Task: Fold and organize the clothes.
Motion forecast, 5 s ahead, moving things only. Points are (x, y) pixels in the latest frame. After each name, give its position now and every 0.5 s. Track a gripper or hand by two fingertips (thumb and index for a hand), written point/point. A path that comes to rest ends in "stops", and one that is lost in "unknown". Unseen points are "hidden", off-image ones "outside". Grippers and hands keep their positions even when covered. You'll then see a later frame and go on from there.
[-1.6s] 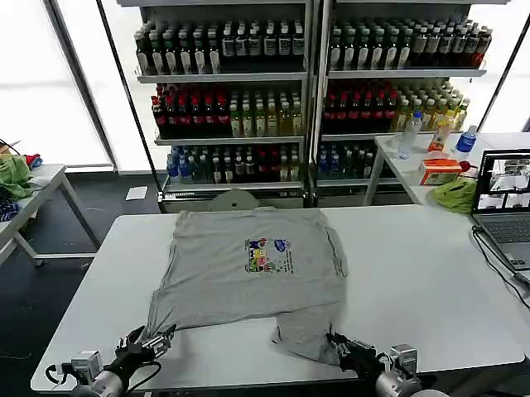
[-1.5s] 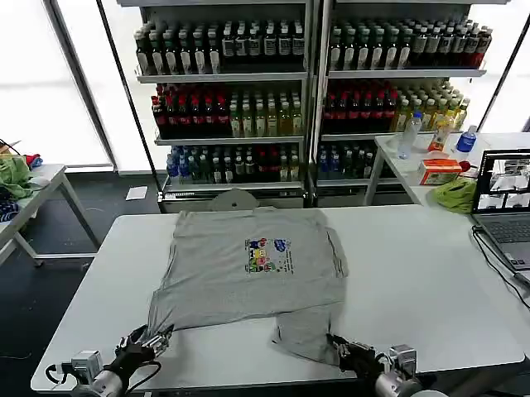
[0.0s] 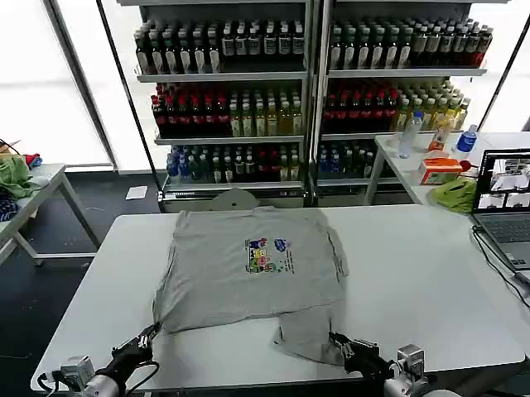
grey printed shirt: (257, 275) (257, 272) (259, 270) (262, 268) (263, 268) (263, 268) (263, 268) (262, 267) (258, 260) (254, 253) (250, 246)
orange drink bottle: (441, 132) (441, 132) (441, 132) (441, 132) (441, 132) (442, 131) (443, 126) (445, 123) (463, 102) (481, 80) (499, 59)
clear bottle with blue cap: (410, 135) (410, 135) (410, 135) (410, 135) (410, 135) (410, 134) (411, 134) (410, 135) (431, 108) (451, 81) (472, 54)
human hand: outside outside outside outside outside (445, 112)/(439, 107) (431, 114)/(424, 110) (423, 114)/(415, 110) (451, 88)/(442, 82) (478, 61)/(470, 55) (506, 35)/(498, 27)
robot's left gripper: (159, 323)/(159, 323) (153, 307)/(153, 307) (162, 282)/(162, 282) (168, 261)/(168, 261) (169, 263)/(170, 263) (171, 265)/(171, 265) (174, 268)/(174, 268) (174, 269)/(174, 269) (170, 259)/(170, 259) (166, 246)/(166, 246) (165, 242)/(165, 242)
robot's right gripper: (329, 333)/(329, 333) (325, 314)/(325, 314) (323, 283)/(323, 283) (317, 266)/(343, 260) (327, 308)/(352, 299) (342, 336)/(342, 336) (324, 344)/(324, 344) (318, 329)/(318, 329) (320, 297)/(320, 297) (324, 261)/(324, 261) (321, 233)/(321, 233)

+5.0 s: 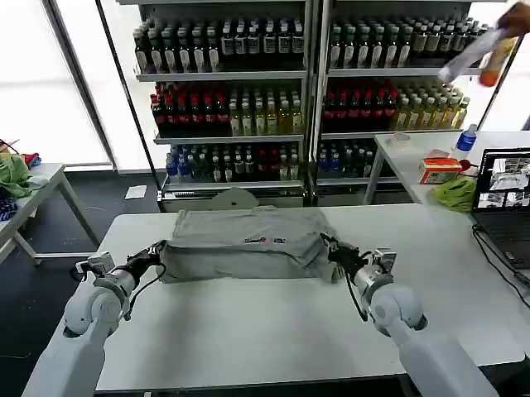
grey printed shirt: (250, 246) (250, 246) (250, 246) (252, 246) (253, 246) (253, 246) (254, 249) (258, 261) (259, 279) (256, 291) (256, 294)
robot's left gripper: (165, 242)/(165, 242) (158, 250)/(180, 246) (147, 254)/(170, 250) (158, 266)/(181, 263) (172, 268)/(174, 268) (175, 273)/(175, 273) (173, 278)/(173, 277) (171, 289)/(171, 289) (166, 315)/(166, 315) (141, 331)/(170, 328) (129, 325)/(158, 322)
robot's right gripper: (321, 233)/(321, 233) (303, 233)/(325, 230) (313, 230)/(336, 227) (320, 261)/(344, 256) (335, 275)/(335, 275) (333, 274)/(333, 274) (332, 276)/(332, 276) (347, 287)/(347, 287) (353, 312)/(353, 312) (338, 334)/(363, 321) (342, 322)/(367, 310)

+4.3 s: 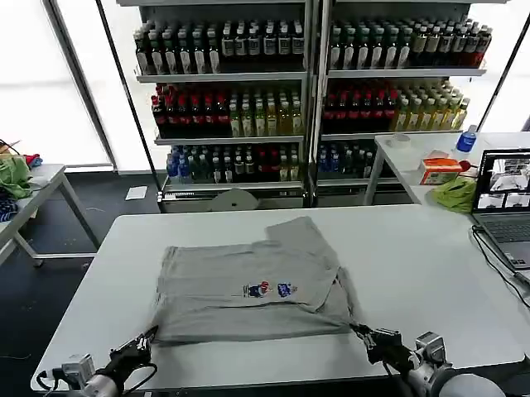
robot's left gripper: (158, 327)/(158, 327) (135, 330)/(164, 326) (125, 310)/(153, 307) (136, 279)/(161, 278) (146, 259)/(168, 257) (156, 251)/(177, 250) (160, 249)/(182, 248) (163, 255)/(180, 255) (179, 264)/(179, 264) (178, 257)/(178, 257) (173, 247)/(173, 247)
robot's right gripper: (351, 325)/(351, 325) (341, 330)/(366, 317) (338, 293)/(362, 283) (319, 233)/(341, 227) (306, 224)/(326, 220) (306, 225)/(306, 225) (302, 230)/(302, 230) (301, 228)/(301, 228) (299, 227)/(299, 227) (299, 225)/(299, 225) (299, 216)/(299, 216)

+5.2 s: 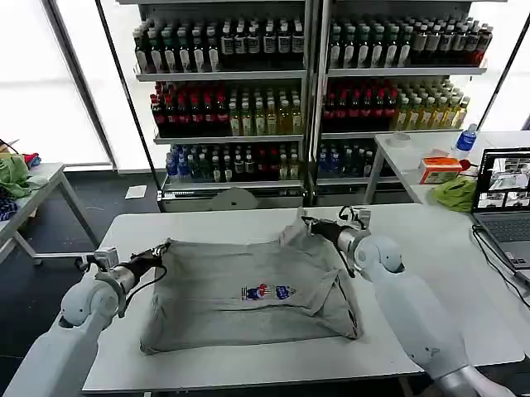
grey printed shirt: (253, 290) (253, 292) (253, 304) (256, 310) (258, 314) (258, 314) (256, 314) (246, 314) (236, 314) (225, 313) (214, 313)
robot's left gripper: (170, 244)/(170, 244) (168, 248)/(168, 248) (160, 276)/(160, 276) (153, 319)/(180, 323) (133, 313)/(163, 317) (139, 323)/(170, 321) (152, 321)/(178, 318) (170, 323)/(170, 323) (159, 319)/(159, 319) (82, 299)/(82, 299) (129, 276)/(129, 276)
robot's right gripper: (302, 217)/(302, 217) (318, 228)/(318, 228) (336, 256)/(336, 256) (331, 298)/(355, 294) (352, 274)/(378, 267) (381, 252)/(410, 243) (387, 248)/(416, 238) (387, 244)/(416, 236) (387, 241)/(415, 233) (384, 237)/(412, 230) (383, 241)/(411, 235)

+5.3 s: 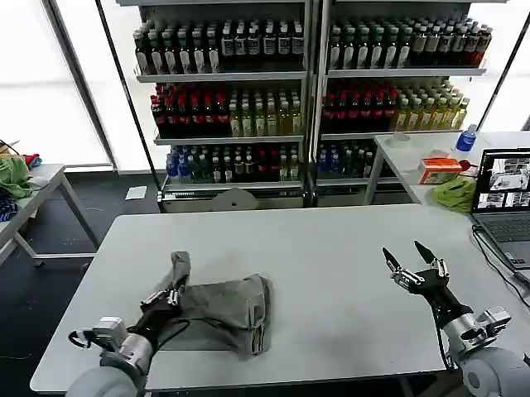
grey printed shirt: (207, 313) (218, 315) (220, 316) (220, 316) (220, 316) (220, 316) (220, 316) (216, 316) (177, 310) (118, 295) (90, 287)
robot's left gripper: (177, 277)/(178, 277) (228, 290)/(228, 290) (235, 296)/(262, 298) (231, 289)/(259, 291) (177, 281)/(204, 279) (167, 302)/(194, 299) (181, 305)/(187, 304) (180, 308)/(180, 308) (154, 293)/(154, 293) (65, 266)/(65, 266) (67, 246)/(67, 246)
robot's right gripper: (384, 246)/(412, 240) (381, 253)/(408, 247) (381, 255)/(409, 249) (377, 253)/(405, 247) (374, 254)/(401, 247) (375, 253)/(403, 246) (376, 250)/(404, 243) (377, 248)/(404, 241) (377, 247)/(404, 240) (376, 247)/(403, 240) (374, 254)/(401, 248)

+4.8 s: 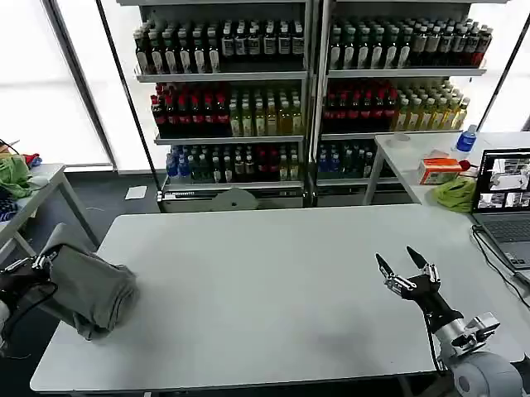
grey printed shirt: (82, 286) (114, 292) (163, 301) (194, 307) (203, 310) (205, 311) (202, 311) (210, 308) (254, 302) (286, 298) (289, 298)
robot's left gripper: (56, 250)/(56, 250) (101, 252)/(102, 252) (184, 271)/(192, 266) (241, 276)/(259, 263) (227, 254)/(245, 241) (166, 242)/(187, 232) (154, 248)/(176, 239) (149, 252)/(171, 243) (145, 254)/(168, 245) (146, 253)/(170, 245) (149, 255)/(172, 246)
robot's right gripper: (377, 251)/(404, 245) (374, 253)/(401, 246) (364, 253)/(391, 246) (345, 259)/(371, 252) (300, 271)/(324, 264) (251, 300)/(273, 291) (244, 311)/(244, 311) (241, 301)/(241, 301) (282, 295)/(282, 295) (323, 293)/(346, 282) (326, 264)/(351, 254)

